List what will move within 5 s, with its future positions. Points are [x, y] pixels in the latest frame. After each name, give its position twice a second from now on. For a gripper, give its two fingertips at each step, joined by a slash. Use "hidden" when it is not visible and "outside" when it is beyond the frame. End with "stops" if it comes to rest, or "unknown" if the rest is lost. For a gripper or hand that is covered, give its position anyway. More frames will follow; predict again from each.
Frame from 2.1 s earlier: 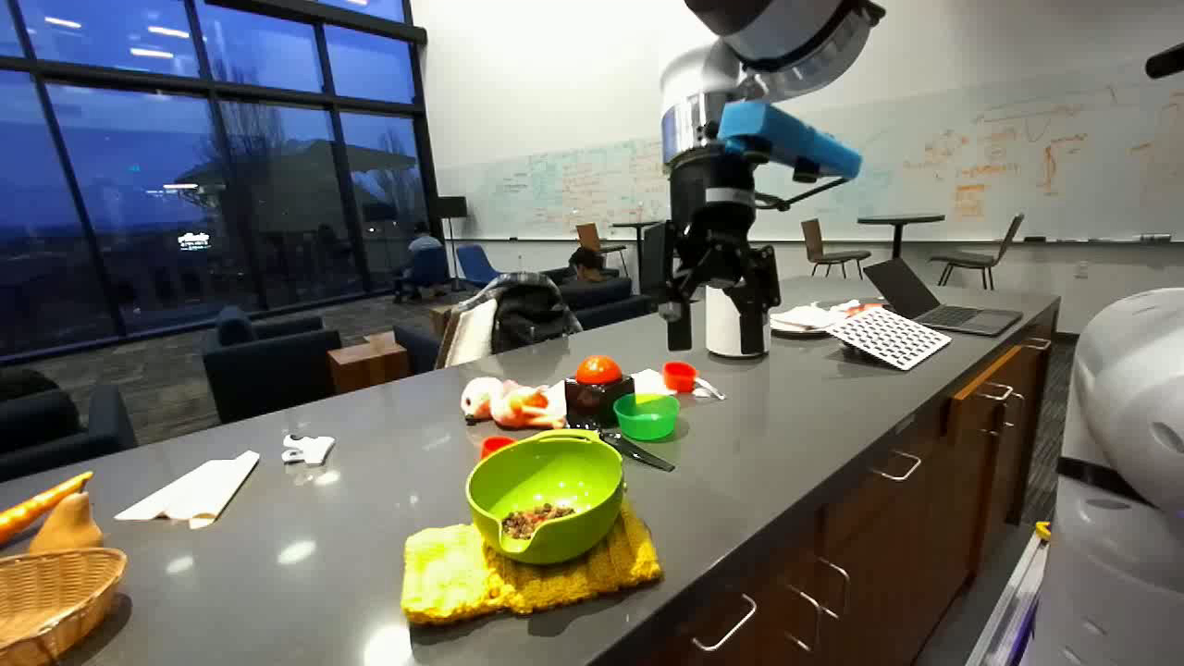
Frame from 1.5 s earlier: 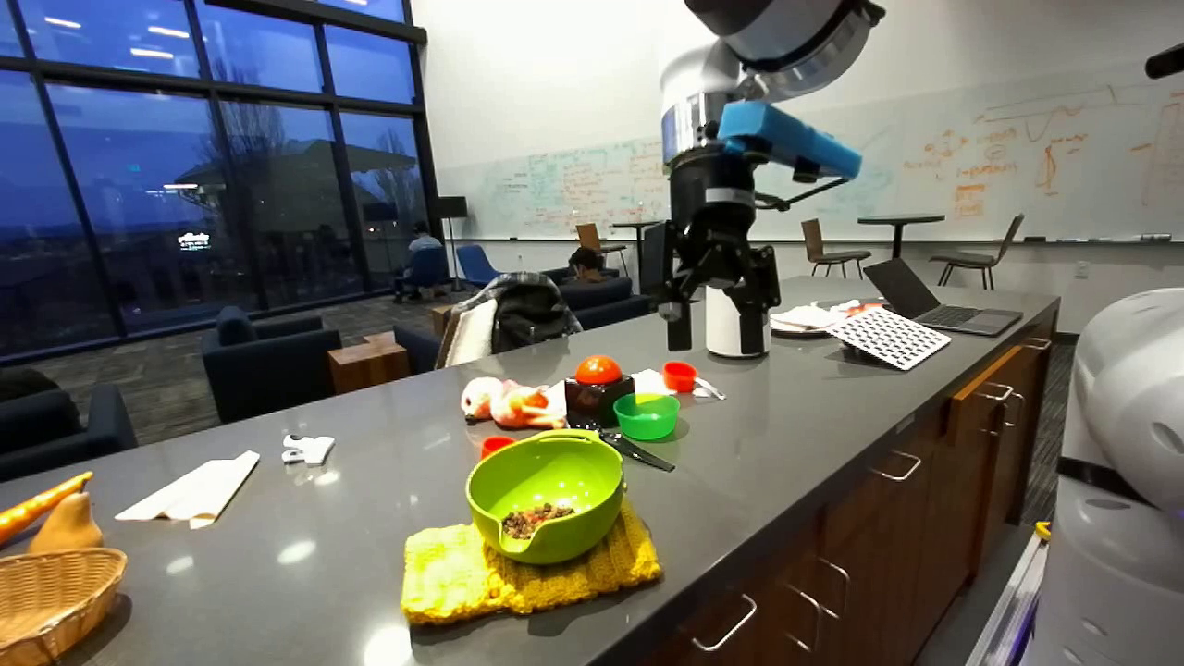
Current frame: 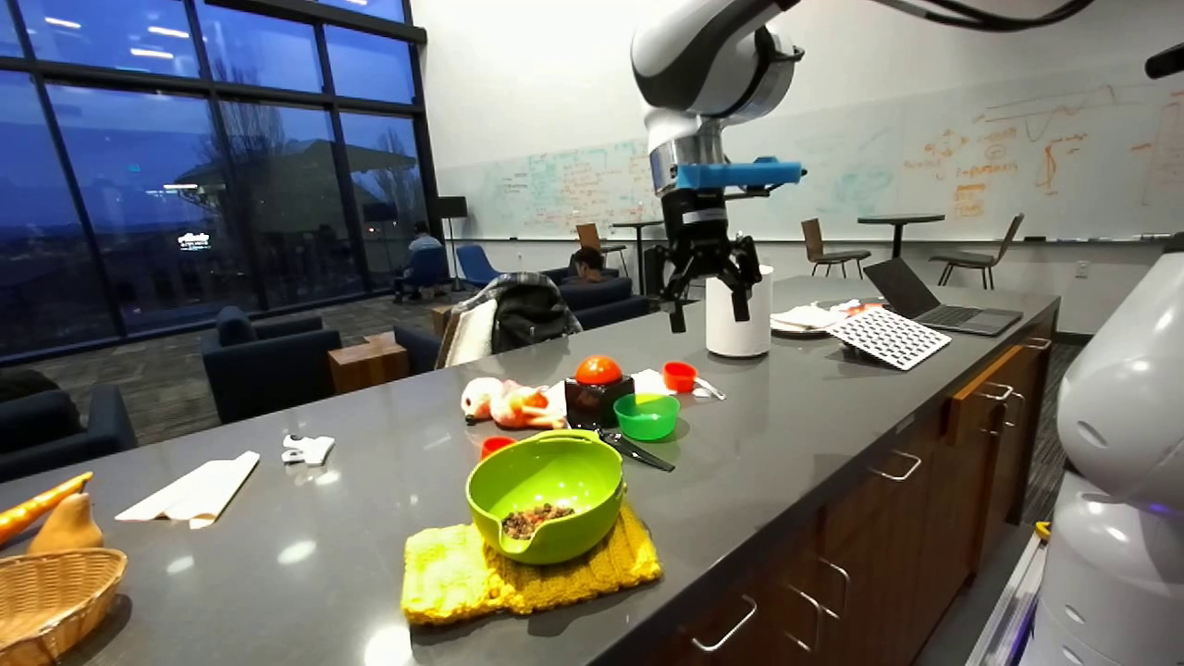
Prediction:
gripper: [739, 325]/[681, 335] [740, 327]/[686, 341] [711, 305]/[673, 328] [642, 273]/[607, 288] [643, 279]/[608, 294] [648, 356]/[616, 369] [648, 400]/[616, 409] [645, 399]/[612, 409] [639, 413]/[605, 426] stops

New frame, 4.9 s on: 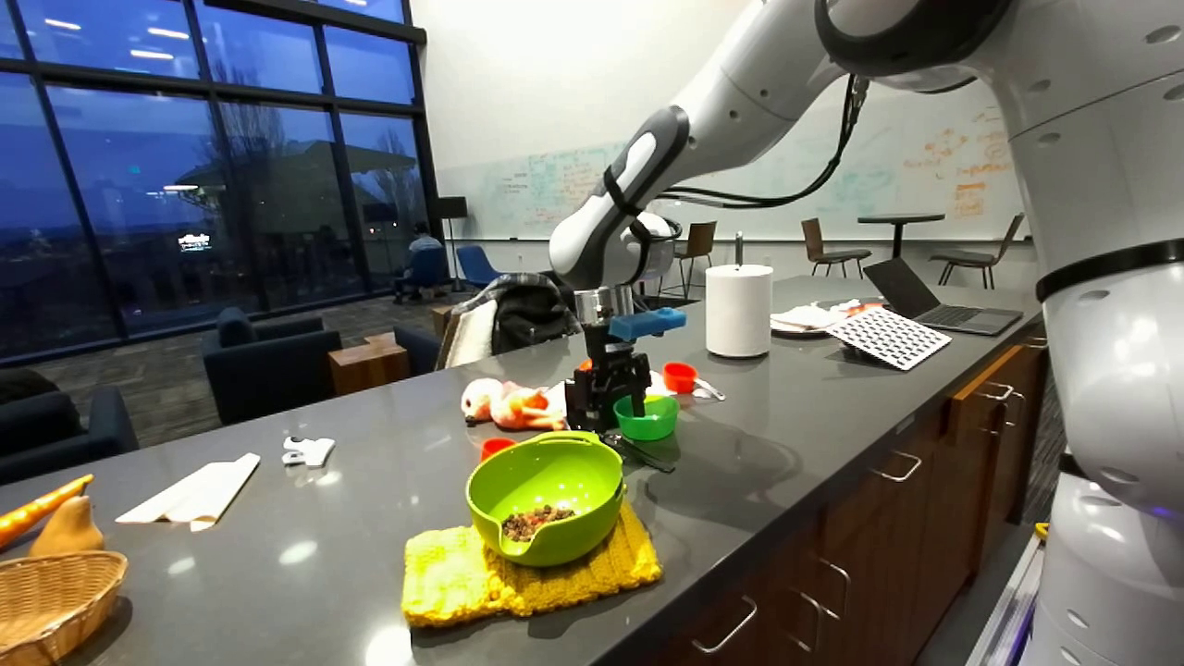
black serving spoon: [622, 444] [622, 444] [622, 444] [622, 444] [622, 444] [622, 444] [622, 444] [622, 444] [623, 437] [624, 428] [625, 420]
gripper: [638, 418]/[602, 433] [642, 423]/[605, 438] [646, 428]/[610, 441] [654, 436]/[617, 448] [664, 449]/[627, 462] [663, 449]/[627, 462] [664, 448]/[629, 465] [664, 448]/[634, 465] [664, 448]/[654, 454] [662, 449]/[653, 454] [671, 433]/[663, 437]

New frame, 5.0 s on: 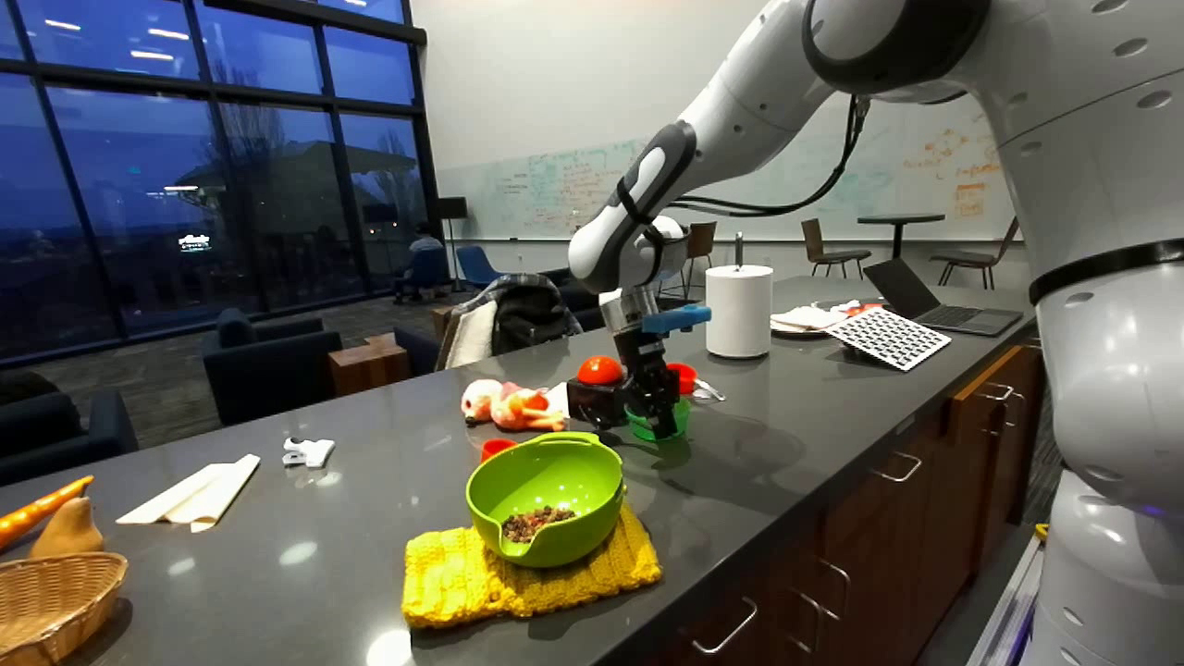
black serving spoon: [625, 420] [649, 394] [675, 363] [676, 356] [660, 389] [657, 402] [649, 397] [629, 417] [616, 437] [600, 444] [583, 450]
gripper: [671, 433]/[663, 437] [695, 392]/[688, 394] [733, 345]/[728, 343] [736, 332]/[733, 326] [722, 365]/[718, 359] [719, 367]/[712, 360] [704, 356]/[695, 349] [680, 378]/[671, 372] [667, 391]/[656, 386] [647, 396]/[635, 391] [630, 398]/[616, 393]

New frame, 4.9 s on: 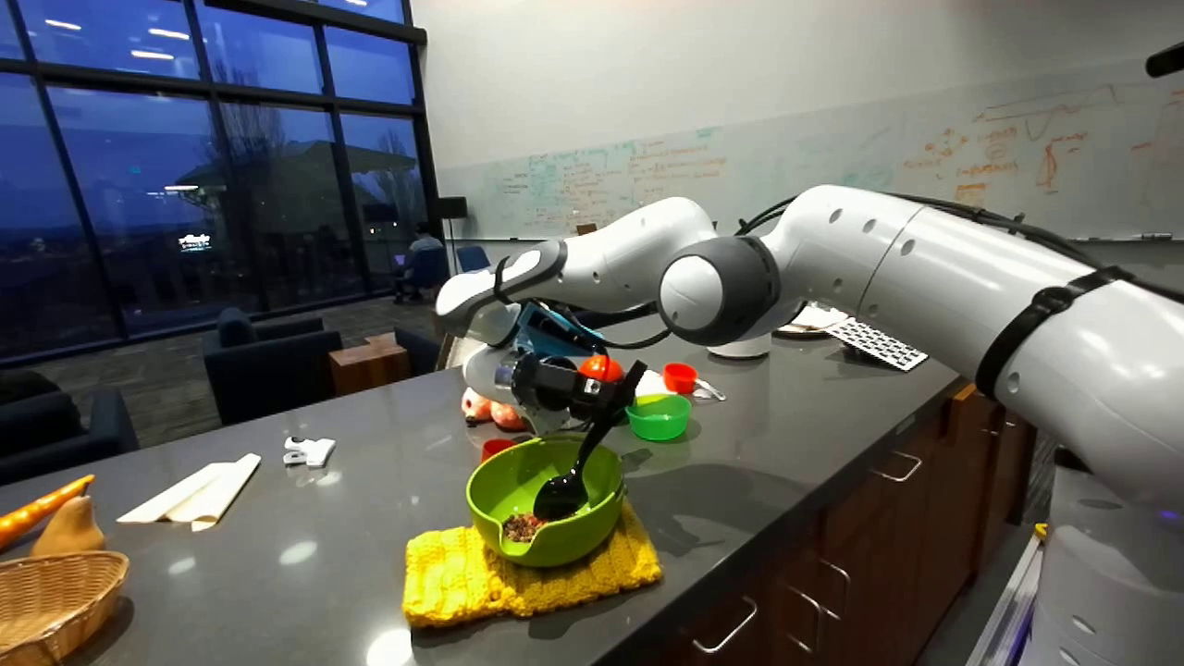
black serving spoon: [586, 450] [562, 454] [557, 456] [565, 456] [581, 455] [575, 475] [569, 486] stops
gripper: [632, 398]/[619, 393] [612, 398]/[598, 392] [603, 401]/[589, 394] [613, 404]/[599, 399] [625, 411]/[611, 407] [642, 398]/[629, 393] [644, 386]/[631, 381] [640, 391]/[618, 382] [628, 401]/[586, 382] [624, 412]/[587, 402] [619, 405]/[587, 410]

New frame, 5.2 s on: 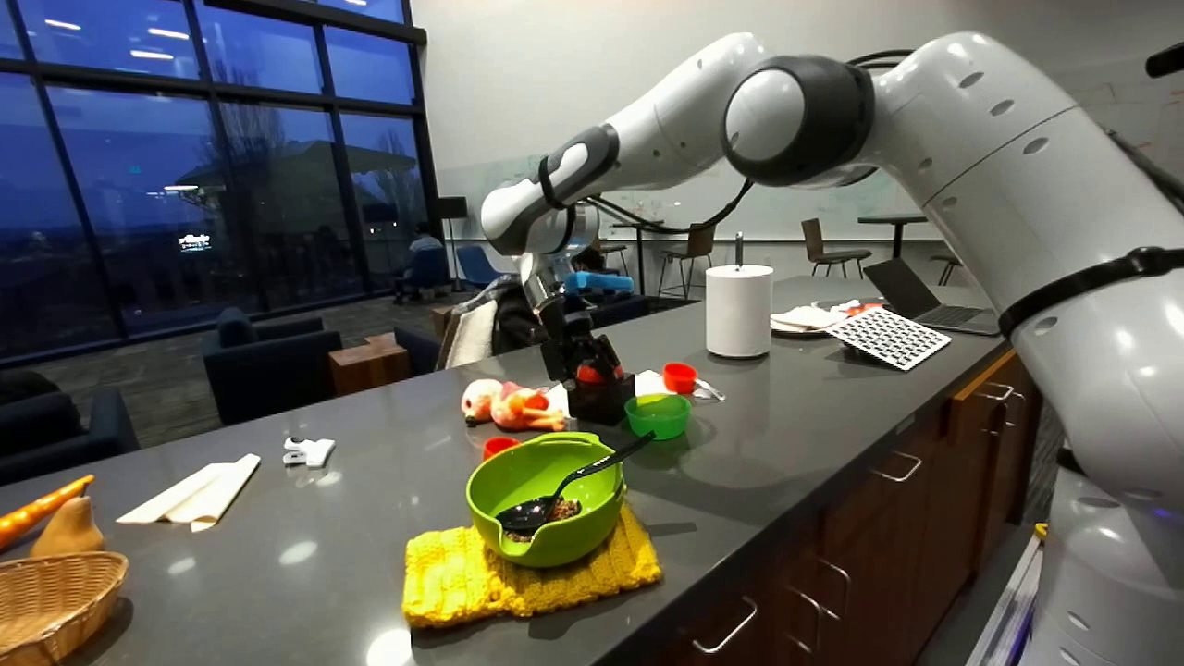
gripper: [615, 395]/[583, 403] [603, 369]/[567, 382] [579, 355]/[544, 374] [579, 352]/[542, 372] [622, 376]/[580, 392] [653, 415]/[609, 426] [672, 438]/[636, 444] [680, 454]/[648, 454] [671, 461]/[645, 458] [656, 462]/[647, 460] [651, 451]/[650, 451]

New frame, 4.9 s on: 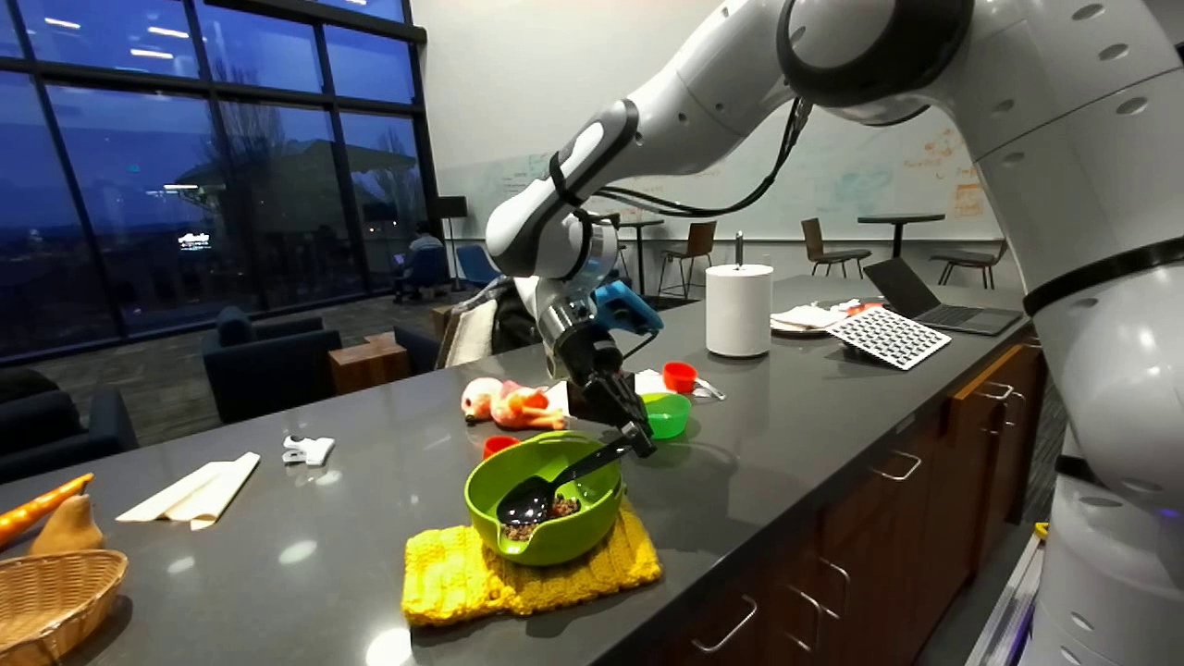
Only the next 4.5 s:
black serving spoon: [564, 477] [589, 469] [601, 458] [581, 464] [576, 467] [579, 468] [582, 470] [603, 465] [607, 455] [604, 448]
gripper: [650, 455]/[649, 455] [667, 434]/[666, 434] [674, 411]/[673, 411] [650, 415]/[649, 415] [633, 411]/[632, 411] [630, 404]/[628, 404] [646, 410]/[644, 410] [667, 405]/[666, 405] [669, 397]/[667, 397] [668, 390]/[666, 390]

